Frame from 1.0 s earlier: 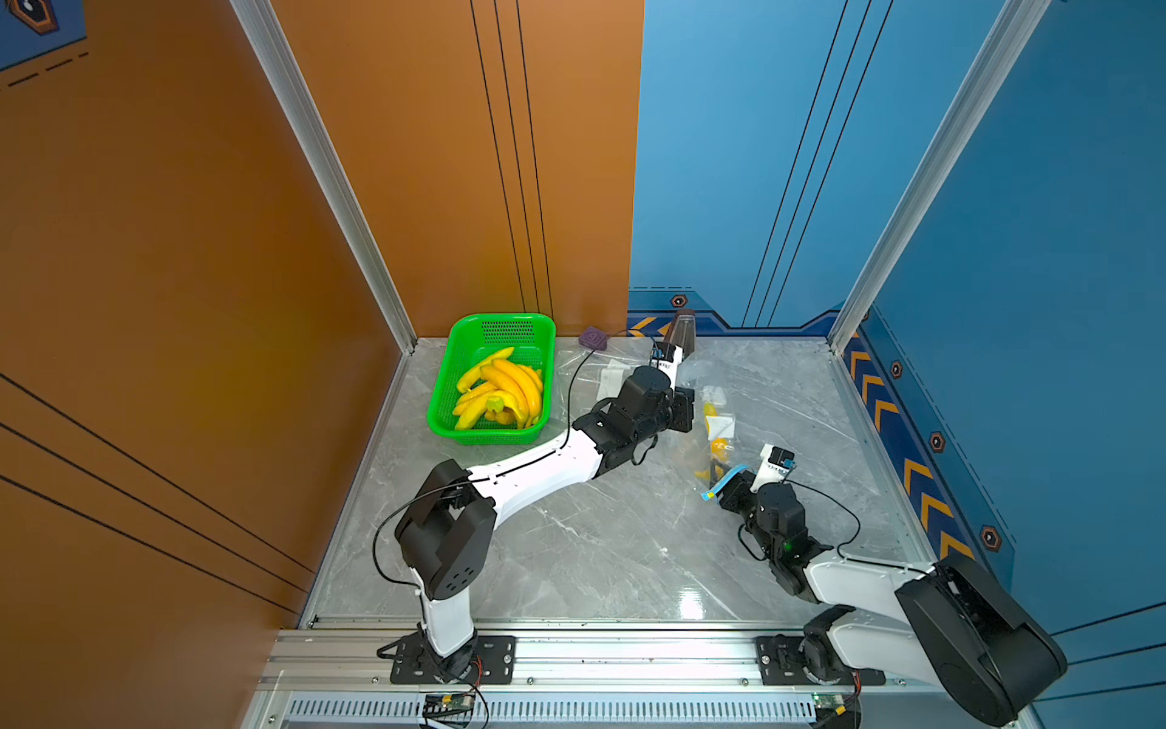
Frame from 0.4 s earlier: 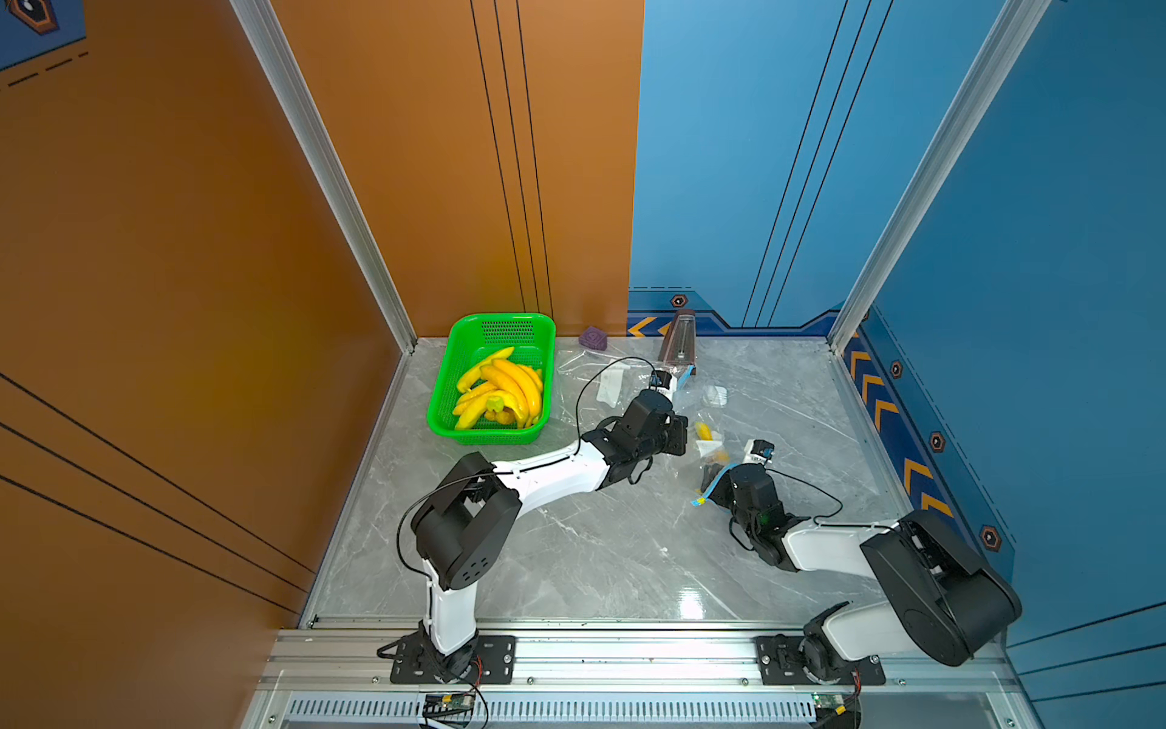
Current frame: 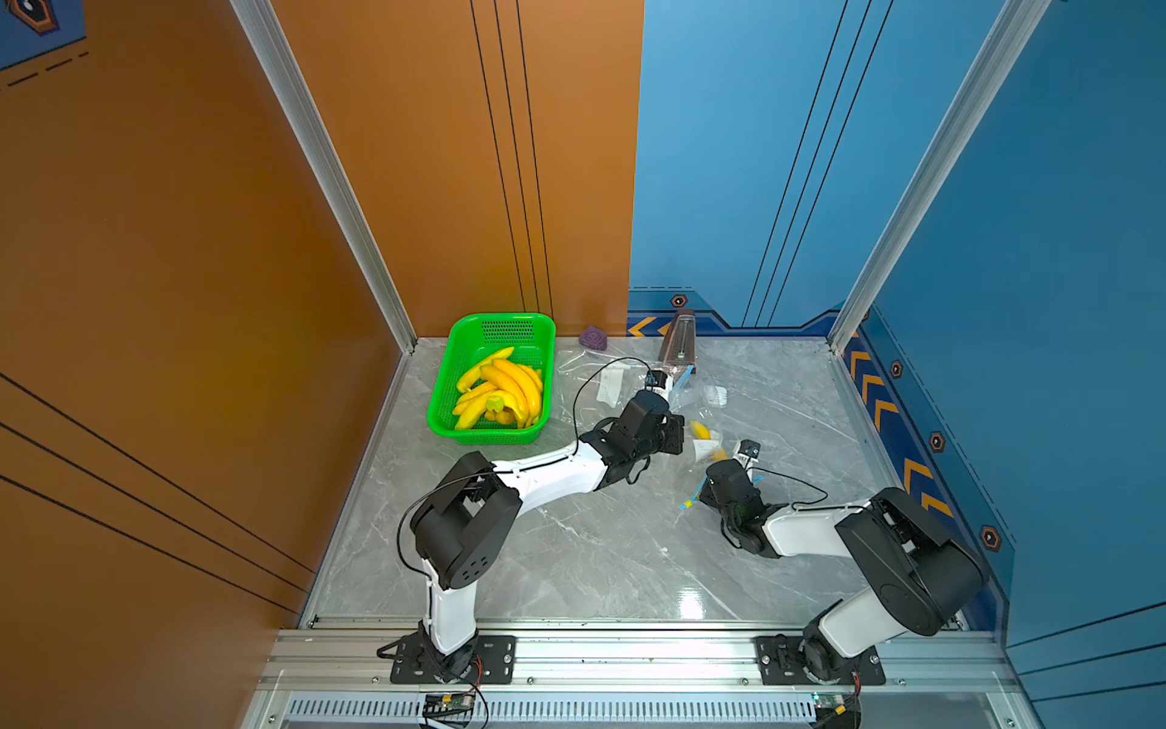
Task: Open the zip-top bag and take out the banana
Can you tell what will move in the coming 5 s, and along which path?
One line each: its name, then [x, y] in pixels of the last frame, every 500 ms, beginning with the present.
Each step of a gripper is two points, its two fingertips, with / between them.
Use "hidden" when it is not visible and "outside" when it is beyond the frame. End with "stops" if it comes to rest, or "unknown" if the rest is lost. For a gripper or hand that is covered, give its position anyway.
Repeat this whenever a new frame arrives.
yellow banana: [714, 450] [715, 456] [709, 474] [714, 503] [709, 523] [692, 488] [610, 440] [528, 391] [496, 373] stops
clear zip-top bag with blue seal: [709, 456] [700, 453] [691, 457] [685, 442] [678, 442] [689, 457] stops
robot's left gripper: [679, 420]/[680, 421] [657, 409]/[658, 409] [657, 411]/[658, 411] [650, 386]/[651, 386] [637, 387]/[640, 387] [583, 399]/[624, 401] [459, 437]/[511, 427] [429, 465]/[484, 451] [429, 469]/[483, 455] [433, 472]/[486, 459] [430, 483]/[481, 468]
robot's right gripper: [711, 473]/[728, 480] [719, 479]/[731, 483] [720, 496]/[733, 500] [723, 524]/[737, 528] [727, 564]/[740, 564] [705, 513]/[720, 512] [615, 435]/[630, 434] [526, 389]/[540, 386] [512, 393]/[536, 386] [519, 379]/[554, 372] [612, 376]/[653, 376]

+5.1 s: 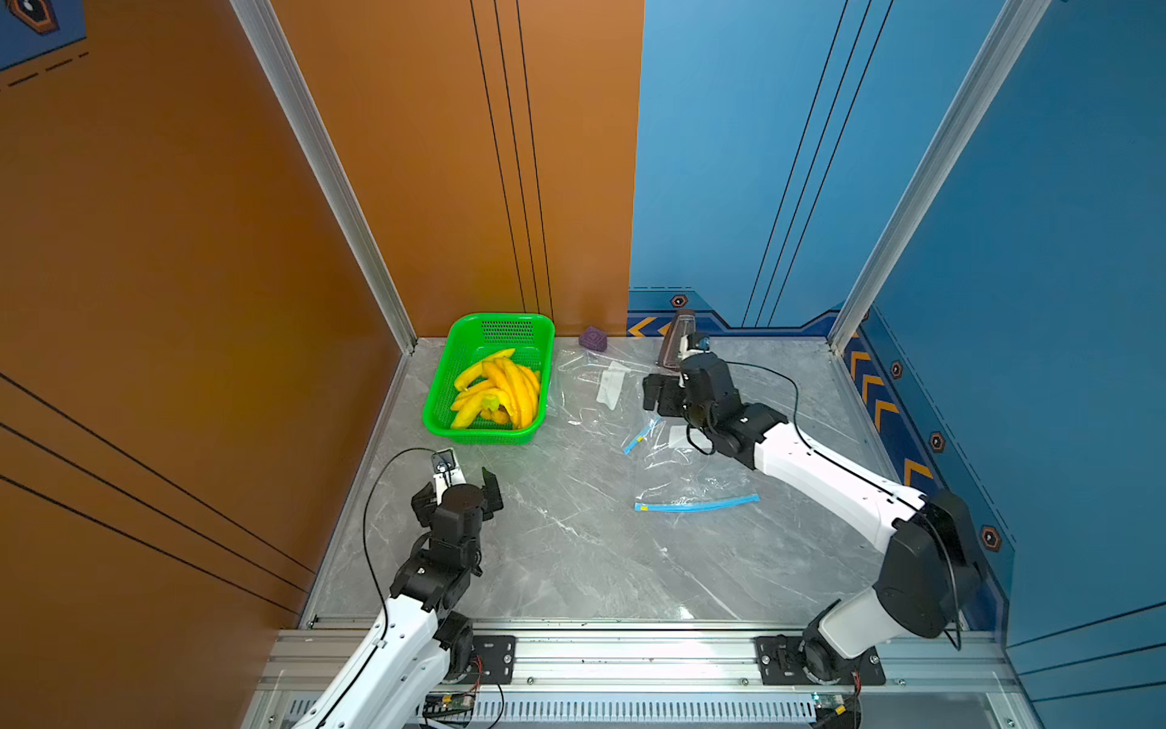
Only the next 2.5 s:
robot's left gripper: [432, 484]/[483, 471] [441, 473]/[489, 470] [466, 451]/[510, 457] [474, 444]/[516, 450] [461, 442]/[505, 442] [452, 444]/[496, 441]
robot's right gripper: [646, 381]/[689, 384] [769, 422]/[819, 435] [782, 461]/[832, 474] [764, 439]/[811, 445] stops

